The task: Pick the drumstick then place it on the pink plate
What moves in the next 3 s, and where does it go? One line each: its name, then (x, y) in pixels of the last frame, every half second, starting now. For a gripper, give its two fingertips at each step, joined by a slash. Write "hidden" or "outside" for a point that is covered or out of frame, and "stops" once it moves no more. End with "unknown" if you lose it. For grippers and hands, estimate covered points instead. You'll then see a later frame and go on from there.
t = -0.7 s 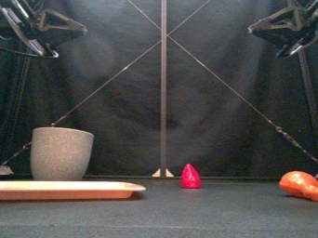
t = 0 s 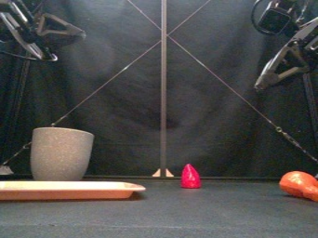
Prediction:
orange toy drumstick: (303, 186) (303, 186) (303, 186) (303, 186) (301, 186) (295, 185) (290, 184)
left gripper: (85, 33)/(84, 36) (87, 35)/(86, 38) (87, 37)/(86, 40) (87, 41)/(86, 43) (87, 43)/(86, 45) (86, 46)/(84, 49) (85, 49)/(83, 52)
right gripper: (255, 87)/(259, 89) (273, 116)/(281, 117) (263, 120)/(288, 121) (270, 139)/(297, 140) (279, 160)/(311, 164) (278, 176)/(313, 183) (277, 188)/(315, 198)

